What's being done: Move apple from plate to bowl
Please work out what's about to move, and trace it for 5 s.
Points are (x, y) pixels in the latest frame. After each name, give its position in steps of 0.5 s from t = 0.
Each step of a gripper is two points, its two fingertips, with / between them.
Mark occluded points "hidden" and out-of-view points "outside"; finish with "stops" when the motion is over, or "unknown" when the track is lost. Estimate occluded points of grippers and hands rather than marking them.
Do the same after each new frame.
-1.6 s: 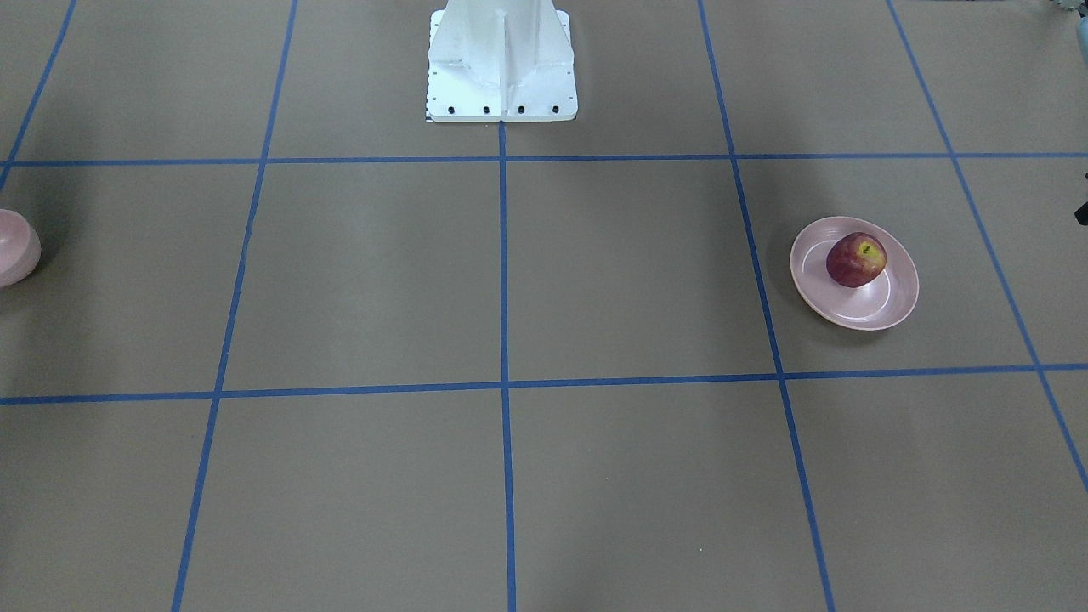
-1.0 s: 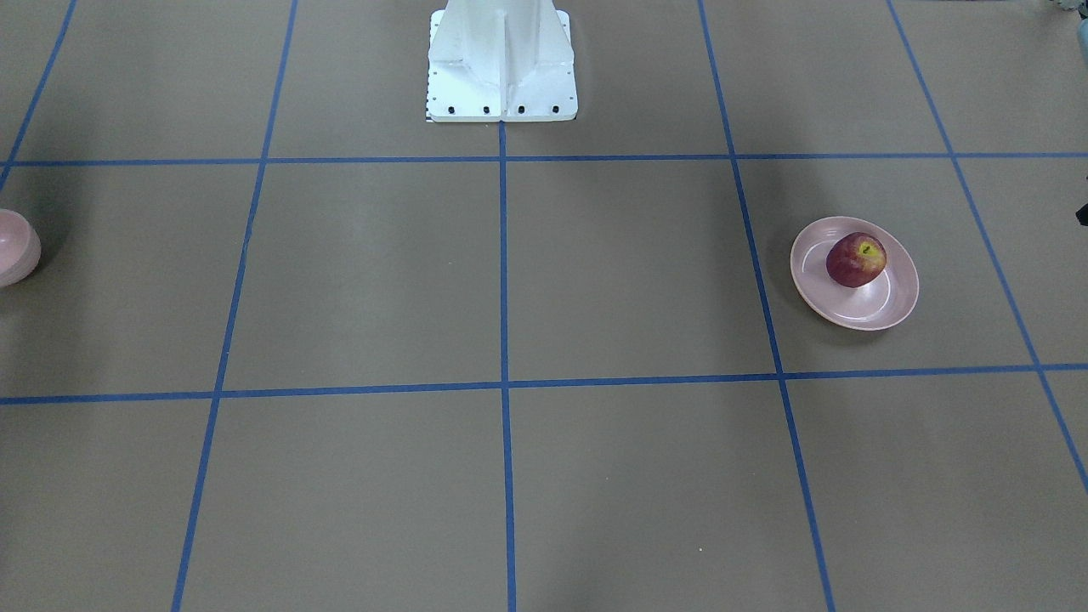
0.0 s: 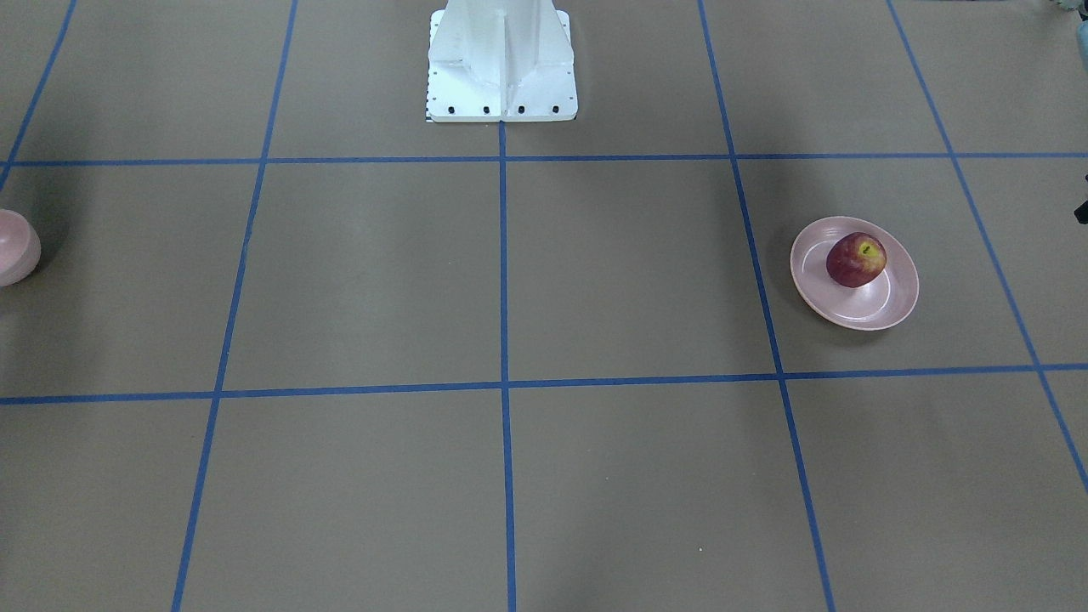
small pink bowl: (0, 248) (0, 248) (0, 248) (0, 248) (1, 247) (106, 257) (258, 271) (412, 274) (466, 280) (494, 292) (500, 298)
robot's left gripper: outside/(1081, 221) outside/(1081, 221) outside/(1081, 221) outside/(1081, 221) outside/(1080, 221) outside/(1079, 222) outside/(1058, 227) outside/(1047, 229) (1008, 227)/(953, 223) (934, 203)/(881, 204) (895, 201)/(842, 201)
robot's right gripper: outside outside outside outside outside outside (131, 289)/(128, 290) (381, 282)/(378, 282) (451, 276)/(449, 276) (460, 294)/(458, 294) (467, 298)/(465, 298)

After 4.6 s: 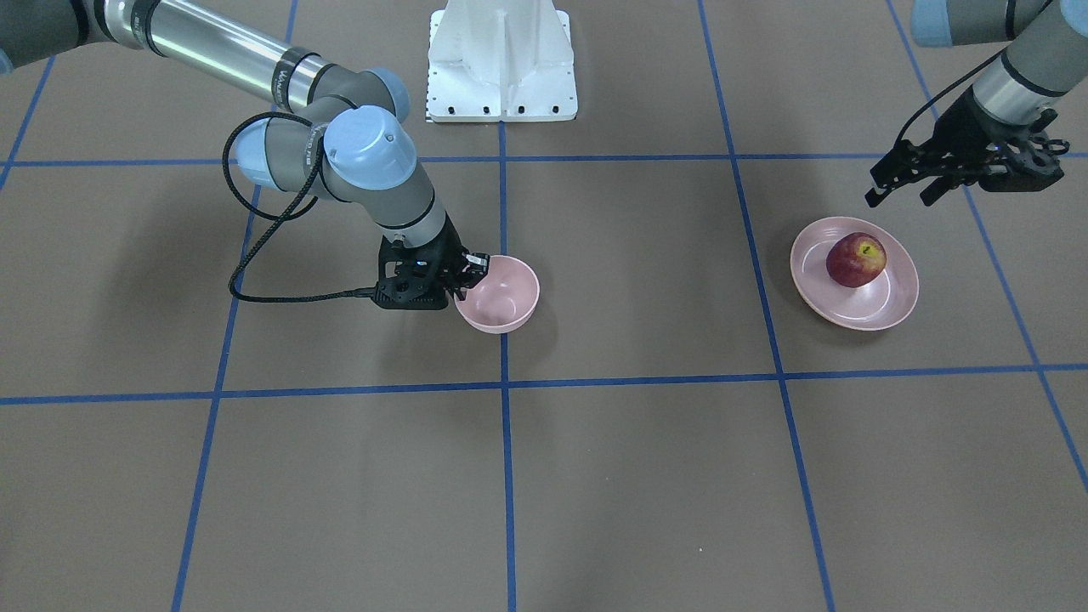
red apple: (855, 258) (855, 258) (855, 258) (855, 258) (855, 258) (805, 257) (753, 256) (640, 268) (496, 288) (500, 286) (506, 287)
robot's left gripper: (922, 202)/(870, 202) (894, 203)/(841, 203) (899, 216)/(844, 220) (886, 236)/(833, 243) (880, 254)/(827, 261) (871, 257)/(826, 263) (810, 249)/(763, 254) (637, 250)/(587, 261) (518, 275)/(466, 290) (525, 273)/(474, 287) (534, 275)/(485, 288)
robot's right gripper: (463, 296)/(461, 296) (470, 297)/(467, 297) (491, 298)/(448, 298) (486, 300)/(428, 299) (481, 299)/(423, 298) (466, 284)/(408, 284) (363, 262)/(304, 262) (225, 259)/(162, 261) (159, 258)/(93, 261) (153, 264)/(87, 266) (152, 265)/(87, 268)

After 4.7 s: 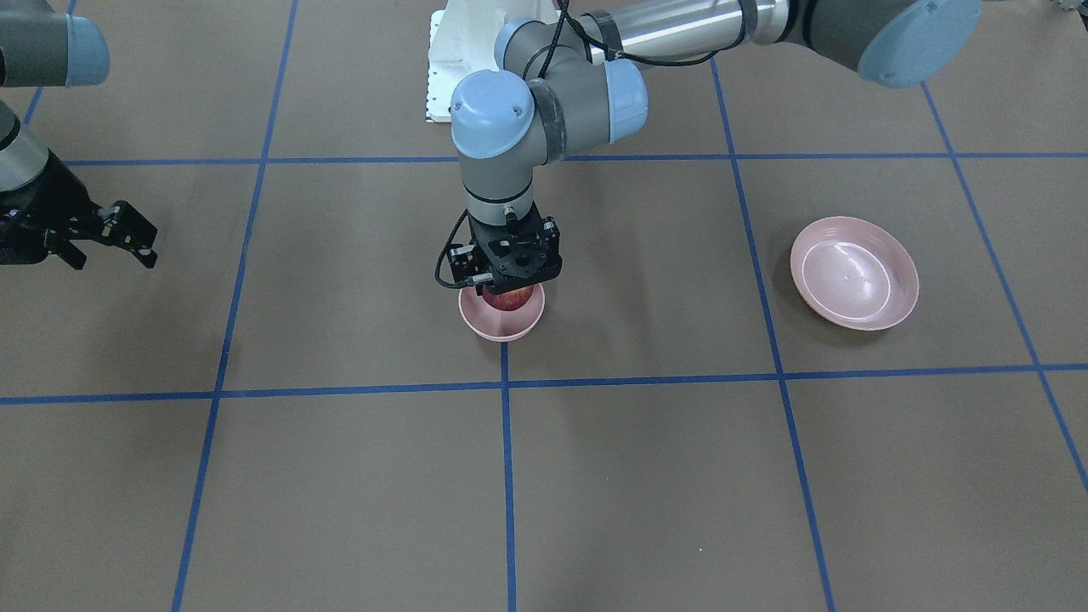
robot's left gripper: (533, 273)/(483, 287) (533, 281)/(484, 294) (530, 285)/(480, 298) (534, 290)/(477, 304) (559, 281)/(499, 294) (718, 198)/(654, 200) (896, 204)/(826, 194) (1000, 233)/(927, 219) (1059, 263)/(992, 245) (1073, 253)/(1006, 234) (1078, 245)/(1011, 228)
robot's right gripper: (153, 264)/(87, 266) (152, 268)/(87, 271) (152, 268)/(88, 272) (155, 265)/(91, 270) (158, 263)/(95, 268) (131, 261)/(68, 267) outside outside outside outside outside

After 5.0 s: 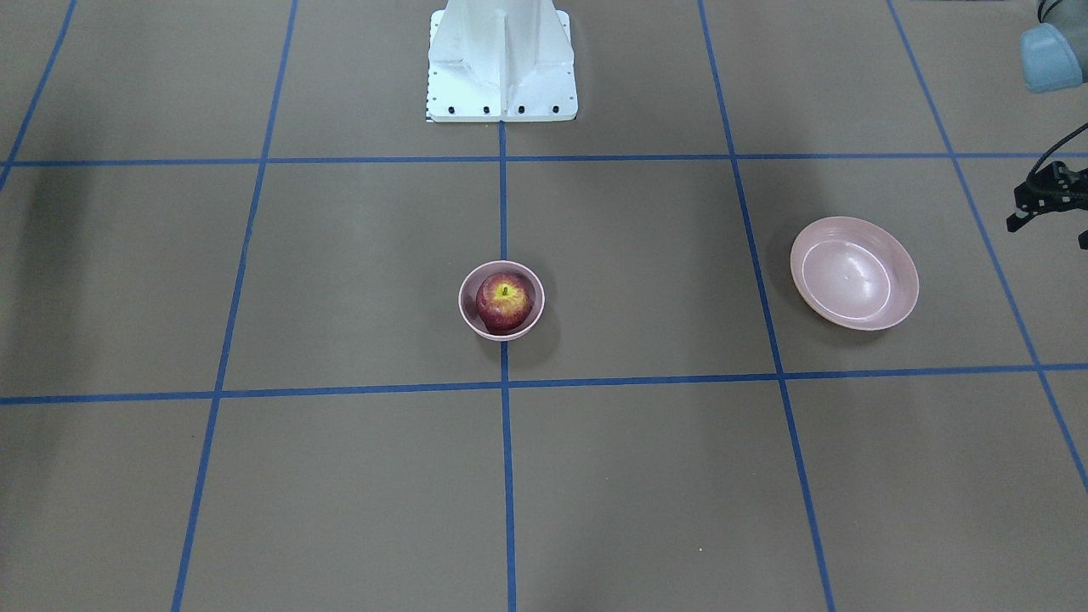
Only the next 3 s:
robot's left gripper: (1079, 245)/(1012, 228) (1086, 241)/(1021, 227) outside/(1031, 226) outside/(1071, 225) outside/(1080, 223) outside/(1074, 223) outside/(1063, 222)

